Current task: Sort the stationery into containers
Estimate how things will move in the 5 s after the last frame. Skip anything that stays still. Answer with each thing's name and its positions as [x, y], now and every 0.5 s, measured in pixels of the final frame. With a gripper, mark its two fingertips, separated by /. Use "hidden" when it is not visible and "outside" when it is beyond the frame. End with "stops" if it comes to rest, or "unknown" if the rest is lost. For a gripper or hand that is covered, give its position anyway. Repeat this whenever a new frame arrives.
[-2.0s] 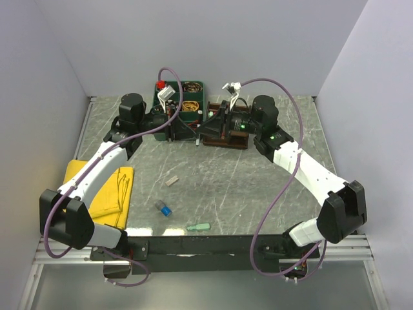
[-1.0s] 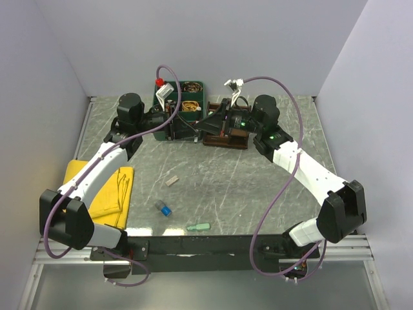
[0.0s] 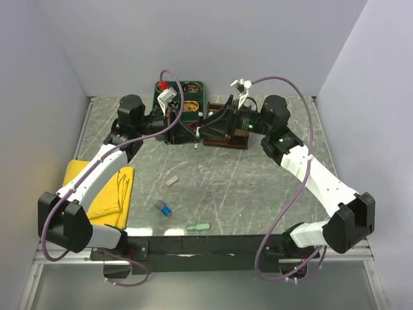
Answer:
white marker pen: [198, 130] [199, 131] [202, 131] [202, 126] [207, 121] [207, 117] [193, 134] [197, 148] [211, 128] stops
robot's left gripper: [200, 139]/[200, 140] [201, 141]/[201, 141] [203, 140]/[203, 141] [205, 133]/[205, 133] [209, 129]/[209, 129] [204, 120]/[204, 120] [205, 102]/[205, 102] [195, 78]/[201, 97] [156, 97]/[173, 102] [153, 99]/[170, 102] [150, 100]/[168, 102]
robot's right gripper: [199, 128]/[202, 121] [197, 122]/[201, 116] [197, 119]/[198, 118] [194, 115]/[195, 113] [199, 111]/[200, 109] [204, 108]/[205, 106] [193, 140]/[194, 138] [198, 146]/[199, 144] [213, 128]/[214, 126] [219, 126]/[221, 124] [220, 124]/[221, 123]

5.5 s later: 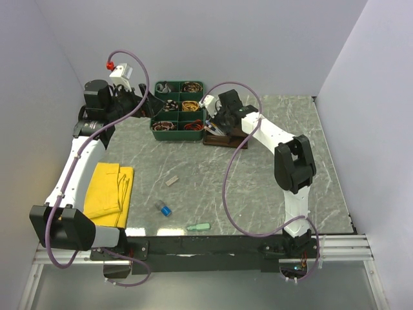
beige eraser: [172, 181] [172, 181] [172, 181] [172, 181] [172, 181] [172, 181] [172, 180] [179, 174] [190, 162] [205, 153] [225, 150]
robot's left gripper: [148, 101]/[165, 103] [148, 101]/[165, 102] [151, 129]/[168, 134] [145, 159]/[163, 165] [126, 156]/[147, 158] [122, 157]/[143, 156] [124, 156]/[144, 154] [124, 154]/[144, 152] [126, 152]/[145, 149] [124, 138]/[141, 132] [121, 135]/[138, 128]
robot's right gripper: [219, 129]/[221, 127] [218, 128]/[222, 122] [227, 141]/[232, 135] [219, 179]/[220, 171] [183, 176]/[178, 170] [176, 176]/[171, 170] [179, 180]/[174, 175] [178, 181]/[174, 177] [184, 183]/[183, 181] [208, 160]/[210, 159] [226, 153]/[229, 154]

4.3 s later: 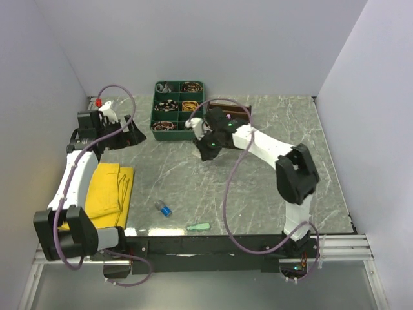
beige eraser: [198, 154] [219, 151] hidden hidden hidden hidden hidden hidden hidden hidden [234, 139]
robot's left gripper: [127, 141]/[145, 137] [121, 136]/[138, 129] [121, 134]/[137, 126] [122, 135]/[138, 127] [122, 135]/[138, 127] [124, 136]/[140, 128] [126, 136]/[142, 129] [126, 137]/[142, 129] [126, 137]/[142, 129] [126, 138]/[142, 130] [125, 141]/[142, 134]
robot's right gripper: [202, 160]/[204, 158] [218, 155]/[220, 154] [231, 156]/[234, 157] [234, 145]/[237, 146] [235, 147]/[238, 147] [229, 146]/[238, 146] [231, 148]/[235, 148] [227, 150]/[227, 150] [234, 146]/[234, 146] [235, 143]/[235, 143] [213, 193]/[218, 182]

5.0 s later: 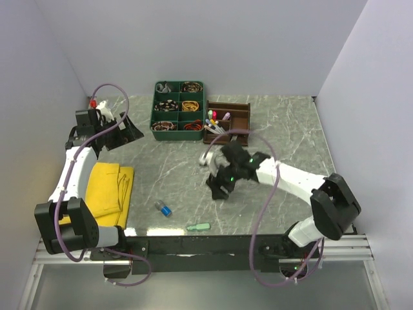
green highlighter: [199, 227] [199, 227] [199, 227] [200, 220] [210, 185] [225, 157] hidden hidden hidden hidden hidden
robot's left gripper: [125, 142]/[142, 134] [121, 141]/[139, 134] [118, 140]/[137, 134] [118, 140]/[137, 134] [119, 140]/[138, 134] [120, 128]/[138, 121] [120, 128]/[139, 122] [120, 130]/[139, 124] [120, 133]/[139, 126] stops
robot's right gripper: [213, 198]/[217, 187] [204, 222]/[205, 206] [205, 230]/[204, 214] [205, 229]/[204, 220] [208, 214]/[209, 211] [232, 162]/[236, 161] [241, 150]/[245, 151] [240, 145]/[244, 146] [240, 140]/[244, 141] [239, 140]/[245, 141] [244, 146]/[245, 146]

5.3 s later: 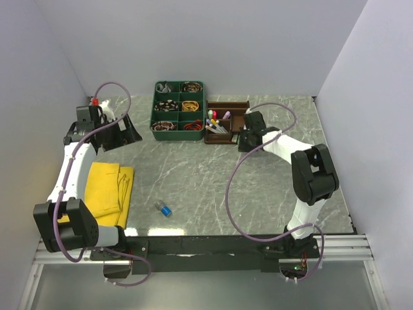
blue and grey glue stick: [163, 208] [163, 208] [163, 208] [163, 208] [163, 208] [164, 207] [171, 188] [186, 153] [193, 142] [197, 142] [200, 141]
robot's left gripper: [122, 144]/[141, 138] [134, 155]/[146, 168] [160, 186]/[151, 208] [166, 193]/[156, 209] [165, 197]/[156, 211] [164, 203]/[158, 211] [170, 184]/[167, 191] [183, 153]/[184, 159] [189, 144]/[191, 149] [193, 144]/[196, 149] [197, 143]/[199, 148]
robot's right gripper: [239, 150]/[240, 150] [195, 184]/[200, 178] [211, 189]/[214, 181] [215, 186]/[218, 178] [215, 186]/[218, 178] [214, 183]/[217, 177] [216, 174]/[220, 165] [208, 148]/[215, 148] [210, 133]/[215, 138] [204, 136]/[209, 141] [202, 136]/[205, 139]

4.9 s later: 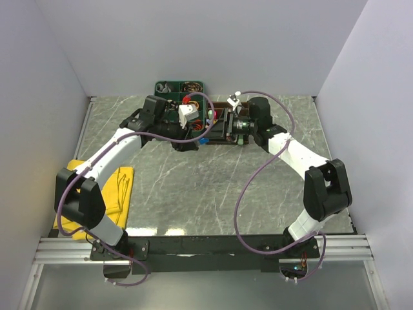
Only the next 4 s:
blue and grey glue stick: [199, 141] [201, 141] [213, 134] [236, 117] [240, 117] stops
robot's left gripper: [196, 143]/[199, 148] [199, 142]/[201, 147] [182, 138]/[193, 154] [175, 139]/[188, 155] [174, 138]/[187, 154] [172, 138]/[185, 153] [172, 138]/[185, 153] [160, 128]/[177, 141] [131, 131]/[153, 130]
robot's right gripper: [202, 136]/[206, 139] [202, 137]/[204, 139] [214, 131]/[218, 130] [234, 116]/[239, 114] [238, 113]/[242, 110] [238, 118]/[243, 115] [236, 118]/[248, 111] [247, 114]/[267, 106] [267, 126]/[290, 123]

